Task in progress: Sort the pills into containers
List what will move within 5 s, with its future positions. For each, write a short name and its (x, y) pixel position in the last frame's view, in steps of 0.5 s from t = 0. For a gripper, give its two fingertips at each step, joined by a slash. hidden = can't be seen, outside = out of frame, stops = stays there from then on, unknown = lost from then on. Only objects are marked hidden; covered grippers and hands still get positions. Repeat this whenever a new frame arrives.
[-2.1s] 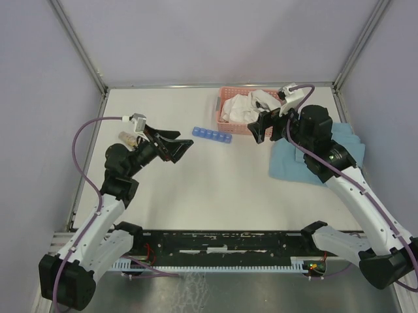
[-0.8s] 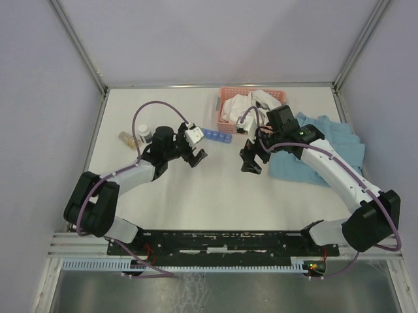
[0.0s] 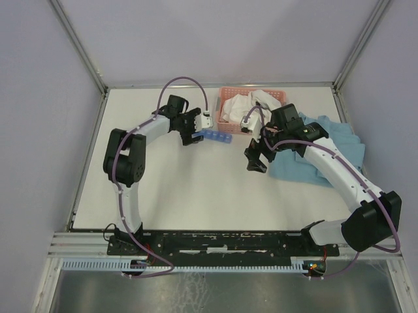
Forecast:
blue pill organizer: (212, 135) (214, 137) (217, 141) (223, 149) (237, 174) (247, 182) stops
robot's left gripper: (196, 125)/(198, 142) (199, 124)/(199, 141) (202, 130)/(202, 139) (211, 145)/(210, 153) (223, 168)/(222, 176) (234, 171)/(233, 186) (229, 166)/(231, 186) (222, 167)/(224, 186) (217, 169)/(221, 188) stops
robot's right gripper: (248, 168)/(255, 148) (248, 168)/(255, 148) (248, 168)/(255, 148) (248, 167)/(255, 147) (254, 162)/(263, 143) (259, 158)/(268, 140) (258, 172)/(262, 151) (259, 194)/(253, 178) (253, 188)/(252, 184) (253, 195)/(253, 195) (257, 185)/(257, 183)

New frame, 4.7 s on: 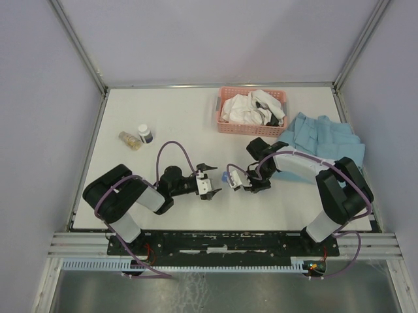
robot's left gripper: (218, 169)/(222, 188) (223, 172)/(227, 191) (222, 176)/(228, 194) (221, 176)/(228, 194) (221, 176)/(228, 194) (222, 176)/(228, 194) (218, 176)/(227, 191) (217, 168)/(230, 169) (213, 175)/(224, 171) (226, 178)/(233, 174) (231, 177)/(234, 175)
robot's right gripper: (254, 192)/(254, 192) (257, 186)/(256, 181) (243, 185)/(241, 167) (242, 187)/(240, 169) (241, 185)/(240, 171) (241, 182)/(240, 172) (240, 180)/(238, 170) (242, 179)/(240, 169) (240, 180)/(238, 170) stops

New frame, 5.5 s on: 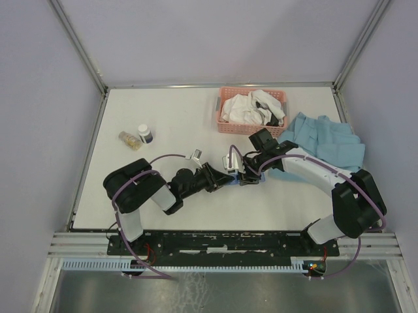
robot's left gripper: (231, 179)/(233, 177) (231, 179)/(232, 178) (229, 180)/(231, 178) (231, 182)/(232, 181) (232, 182)/(234, 181) (232, 181)/(234, 180) (230, 181)/(235, 178) (216, 179)/(225, 176) (200, 167)/(217, 171) (193, 164)/(211, 170) (190, 165)/(208, 171)
robot's right gripper: (240, 184)/(238, 174) (243, 182)/(241, 169) (243, 170)/(244, 161) (242, 169)/(243, 162) (240, 170)/(242, 164) (242, 166)/(244, 159) (245, 166)/(248, 158) (243, 167)/(245, 162) (237, 171)/(237, 171) stops

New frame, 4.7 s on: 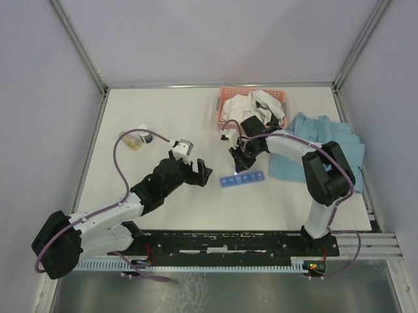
white-capped pill bottle: (145, 134) (145, 134) (145, 134) (145, 134) (145, 134) (145, 134) (153, 135) (183, 140) (218, 161) (232, 167) (234, 165)
robot's left gripper: (192, 163)/(211, 169) (187, 164)/(205, 170) (162, 152)/(179, 149) (134, 127)/(150, 117) (132, 123)/(148, 117) (136, 130)/(148, 126) (139, 130)/(147, 127) (164, 130)/(172, 128) (207, 156)/(213, 157) (217, 160)/(222, 161) (219, 158)/(225, 158)
robot's right gripper: (237, 171)/(237, 171) (235, 171)/(236, 170) (242, 165)/(242, 163) (242, 166)/(243, 163) (242, 167)/(242, 164) (242, 168)/(242, 165) (242, 168)/(242, 166) (241, 171)/(242, 164) (239, 184)/(239, 162) (230, 179)/(230, 156) (228, 180)/(228, 158)

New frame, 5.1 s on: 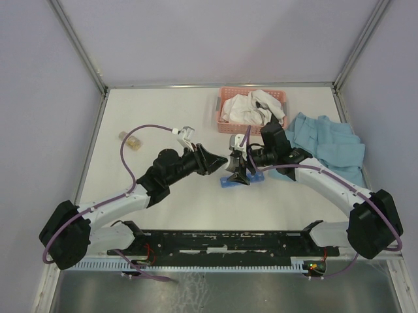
white-capped pill bottle: (234, 165) (236, 166) (236, 165) (234, 168) (232, 175) (233, 178) (233, 178) (233, 177) (235, 172) (236, 168) (235, 168)
robot's left gripper: (221, 158)/(226, 158) (223, 159)/(228, 160) (223, 159)/(228, 160) (211, 159)/(220, 163) (208, 162)/(218, 185) (225, 165)/(228, 185) (227, 170)/(228, 187) (228, 174)/(228, 184) (224, 168)/(228, 171) (223, 166)/(228, 164) (220, 169)/(231, 164)
robot's right gripper: (227, 179)/(229, 158) (227, 177)/(229, 157) (227, 174)/(229, 161) (228, 177)/(227, 163) (233, 187)/(229, 174) (234, 189)/(231, 176) (234, 189)/(230, 176) (235, 189)/(231, 176) (232, 181)/(231, 168) (231, 178)/(231, 165) (232, 177)/(231, 164)

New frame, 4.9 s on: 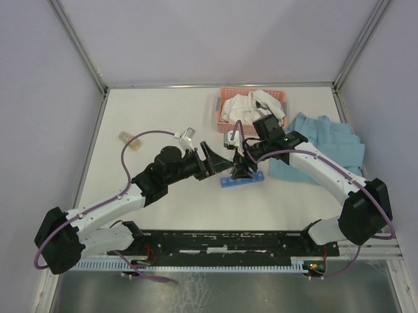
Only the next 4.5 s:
robot's left gripper: (221, 169)/(233, 164) (210, 176)/(220, 189) (217, 165)/(223, 188) (225, 161)/(227, 179) (226, 165)/(226, 179) (227, 167)/(227, 176) (228, 167)/(231, 167) (230, 169)/(233, 165) (230, 172)/(236, 165) (221, 183)/(229, 175)

